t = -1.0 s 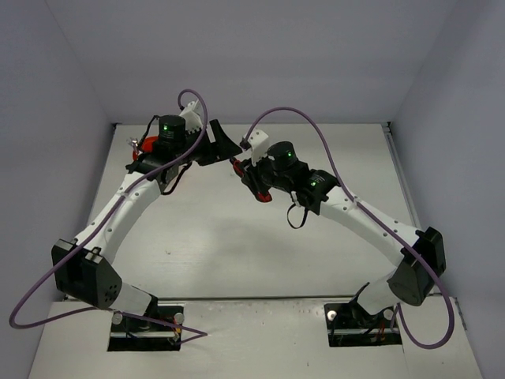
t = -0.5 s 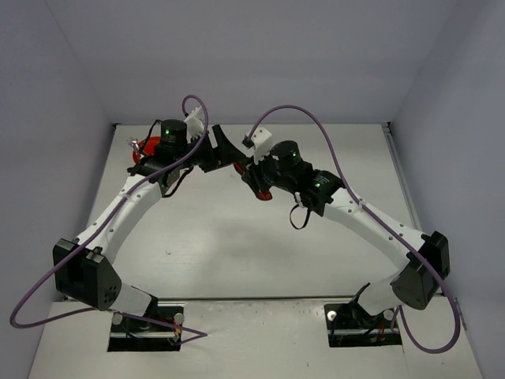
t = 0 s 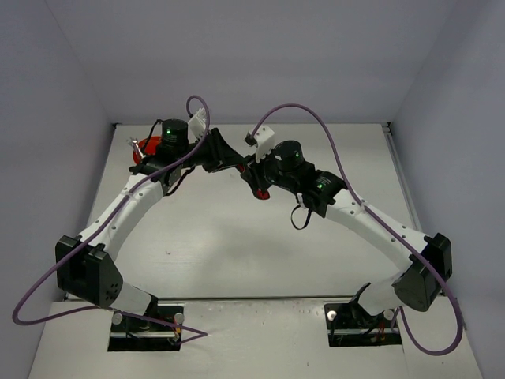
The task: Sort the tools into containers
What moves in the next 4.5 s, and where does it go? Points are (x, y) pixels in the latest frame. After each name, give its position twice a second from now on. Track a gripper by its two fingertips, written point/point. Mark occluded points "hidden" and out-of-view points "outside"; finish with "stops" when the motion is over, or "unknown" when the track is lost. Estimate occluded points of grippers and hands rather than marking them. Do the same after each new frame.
red and black utility knife: (250, 177) (246, 174) (186, 141) (151, 133) (145, 135) (149, 141) (152, 146) stops
robot's left gripper: (241, 162)/(245, 160) (236, 159)/(238, 157) (172, 118)/(177, 118) (144, 122)/(149, 122) (138, 116)/(143, 116) (145, 133)/(150, 132) (143, 139)/(155, 137) (108, 122)/(135, 117) (78, 212)/(113, 201) (80, 242)/(115, 227)
robot's right gripper: (242, 174)/(250, 168) (237, 178)/(258, 161) (260, 176)/(289, 160) (277, 180)/(308, 167) (280, 180)/(311, 169) (281, 180)/(312, 170) (282, 186)/(313, 176) (304, 183)/(338, 174) (340, 187)/(378, 184) (338, 193)/(375, 189)

